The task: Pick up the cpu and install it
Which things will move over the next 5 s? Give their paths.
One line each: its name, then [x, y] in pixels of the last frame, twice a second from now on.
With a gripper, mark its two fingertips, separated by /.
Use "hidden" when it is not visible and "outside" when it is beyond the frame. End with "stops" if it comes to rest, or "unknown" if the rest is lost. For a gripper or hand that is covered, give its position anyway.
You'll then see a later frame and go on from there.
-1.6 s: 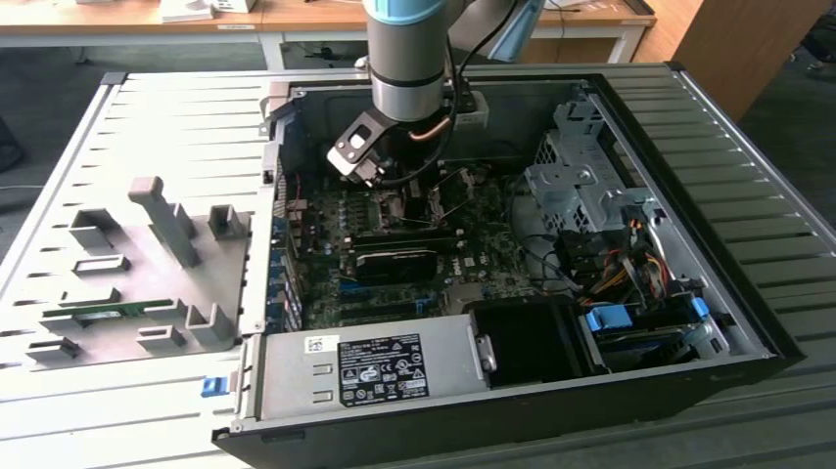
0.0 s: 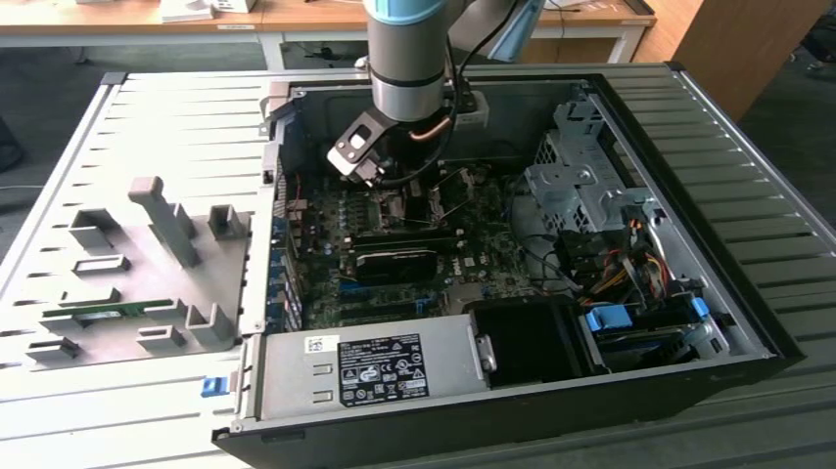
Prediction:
gripper: [416, 232]/[410, 204] [416, 230]/[410, 202] [415, 224]/[411, 203] [414, 217]/[412, 208] [413, 211]/[413, 211] [413, 209]/[413, 209] [413, 207]/[413, 207] [413, 205]/[413, 205] [413, 202]/[413, 202] stops

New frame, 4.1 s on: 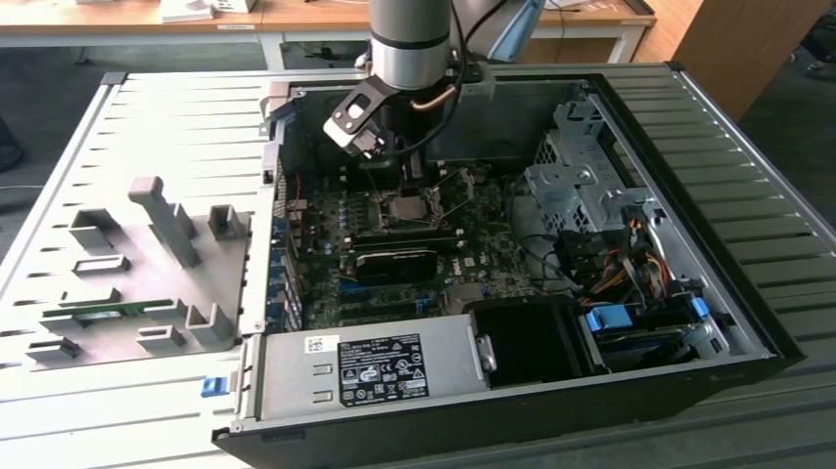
gripper: [413, 202]/[413, 201] [413, 199]/[413, 199] [413, 196]/[413, 196] [413, 193]/[413, 193] [413, 190]/[413, 190] [413, 188]/[413, 187] [413, 187]/[413, 186] stops

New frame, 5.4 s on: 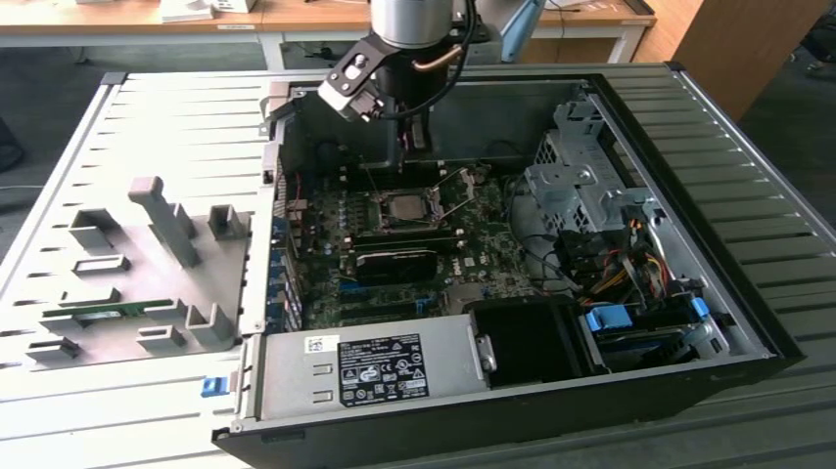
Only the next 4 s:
gripper: [413, 178]/[413, 178] [413, 175]/[413, 175] [414, 174]/[414, 174] [415, 178]/[415, 177] [423, 177]/[423, 177] [435, 176]/[434, 176] [440, 176]/[440, 176] stops

